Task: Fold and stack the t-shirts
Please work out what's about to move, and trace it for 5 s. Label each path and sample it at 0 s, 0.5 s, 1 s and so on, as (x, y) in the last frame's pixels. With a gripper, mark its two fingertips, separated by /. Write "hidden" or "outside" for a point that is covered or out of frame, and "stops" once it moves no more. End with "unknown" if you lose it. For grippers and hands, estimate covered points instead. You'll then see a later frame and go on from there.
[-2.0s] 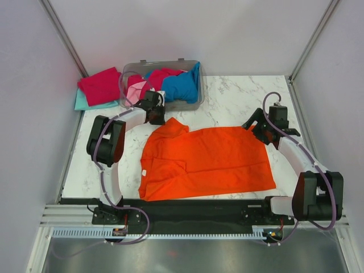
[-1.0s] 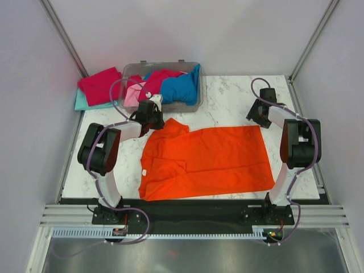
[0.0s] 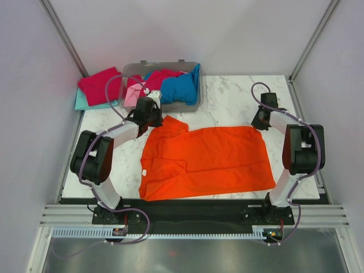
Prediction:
orange t-shirt: (204, 162) (203, 162) (204, 164) (205, 169) (206, 171) stops
robot's left gripper: (162, 120)/(162, 120) (157, 122)/(157, 122) (158, 128)/(158, 128) (156, 140)/(156, 140) (151, 150)/(151, 150) (155, 160)/(161, 160) (160, 161)/(165, 161) (159, 164)/(164, 164) (164, 164)/(164, 164) (158, 157)/(158, 157) (157, 166)/(157, 166)
robot's right gripper: (257, 127)/(257, 127) (259, 126)/(259, 126) (259, 137)/(259, 137) (267, 142)/(267, 142) (268, 148)/(268, 148) (267, 151)/(267, 151) (266, 151)/(266, 151) (267, 151)/(267, 151) (267, 151)/(267, 151) (267, 151)/(267, 151) (270, 149)/(273, 151)

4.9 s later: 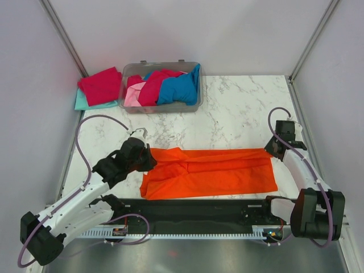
orange t-shirt: (206, 173) (206, 173) (229, 166) (251, 158) (266, 155) (270, 155) (262, 138) (247, 122) (243, 117) (245, 118) (239, 124)
robot's left gripper: (156, 162)/(156, 162) (156, 178)/(162, 176) (156, 180)/(164, 178) (194, 146)/(200, 146) (220, 115)/(235, 117) (176, 121)/(193, 126) (141, 148)/(160, 152) (147, 151)/(165, 155) (203, 160)/(217, 162) (245, 162)/(257, 161) (240, 170)/(240, 170)
robot's right gripper: (270, 150)/(270, 150) (266, 146)/(279, 157) (241, 148)/(254, 155) (244, 146)/(258, 153) (240, 135)/(255, 141) (233, 135)/(248, 140) (223, 111)/(237, 115) (216, 80)/(228, 89) (267, 79)/(285, 91) (267, 110)/(287, 121) (262, 122)/(282, 132)

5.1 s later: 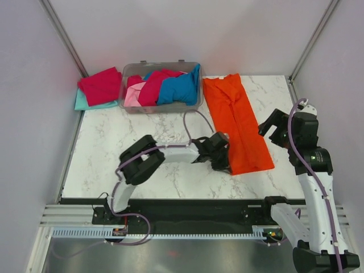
orange t-shirt: (238, 125) (220, 137) (220, 137) (220, 137) (218, 139) (216, 136) (218, 126) stops
robot's left gripper: (231, 172)/(231, 172) (183, 182)/(197, 181) (180, 180)/(195, 179) (188, 181)/(196, 180) (195, 184)/(195, 184) (194, 172)/(194, 172) (196, 144)/(196, 144) (200, 127)/(200, 127) (196, 123)/(200, 122) (188, 117)/(195, 115) (186, 156)/(193, 155)
robot's right gripper: (260, 126)/(279, 136) (236, 169)/(252, 178) (231, 182)/(242, 187) (236, 184)/(237, 185) (236, 185)/(236, 185) (239, 169)/(239, 169) (241, 146)/(241, 146) (243, 134)/(243, 134) (237, 125)/(244, 128) (239, 114)/(253, 121) (236, 151)/(247, 156)

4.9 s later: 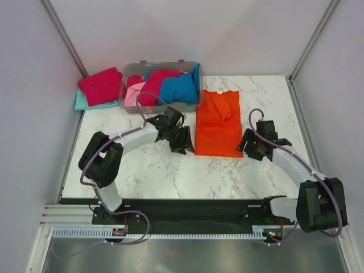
orange t-shirt: (219, 124) (219, 124) (219, 124) (218, 131) (214, 148) (210, 159) (209, 157) (208, 150) (200, 142) stops
robot's left gripper: (186, 153)/(194, 151) (192, 153)/(199, 151) (196, 157)/(201, 155) (199, 160)/(199, 160) (197, 182)/(197, 182) (190, 195)/(190, 195) (184, 160)/(184, 160) (183, 147)/(183, 147) (171, 135)/(178, 130) (164, 130)/(175, 124) (160, 152)/(171, 148)
robot's right gripper: (236, 149)/(248, 155) (235, 152)/(244, 156) (236, 152)/(241, 154) (241, 157)/(241, 157) (241, 164)/(241, 164) (243, 173)/(243, 174) (240, 152)/(240, 152) (233, 135)/(233, 136) (215, 112)/(229, 118) (221, 114)/(232, 118) (206, 142)/(215, 145)

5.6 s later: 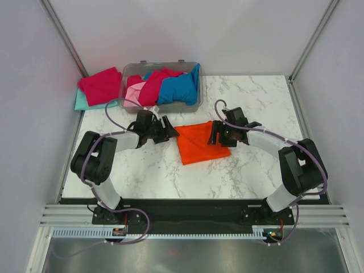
orange t-shirt: (201, 142) (200, 140) (197, 138) (183, 142) (140, 140) (109, 123) (100, 109) (99, 94) (103, 82) (103, 76) (106, 82)
robot's left gripper: (169, 139)/(179, 134) (175, 133)/(182, 130) (180, 131)/(180, 131) (162, 135)/(162, 135) (118, 129)/(118, 129) (95, 106)/(95, 106) (92, 91)/(92, 91) (91, 77)/(91, 77) (89, 65)/(89, 65) (93, 61)/(93, 61) (98, 70)/(98, 70)

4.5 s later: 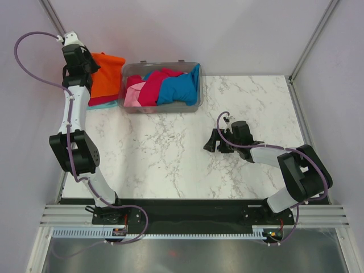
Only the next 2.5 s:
orange t-shirt: (104, 75) (106, 83) (102, 84) (98, 85) stops
robot's left gripper: (93, 61)/(93, 61) (98, 70)/(98, 70) (83, 73)/(87, 71) (67, 79)/(82, 71) (82, 95)/(98, 83) (122, 138)/(137, 131)

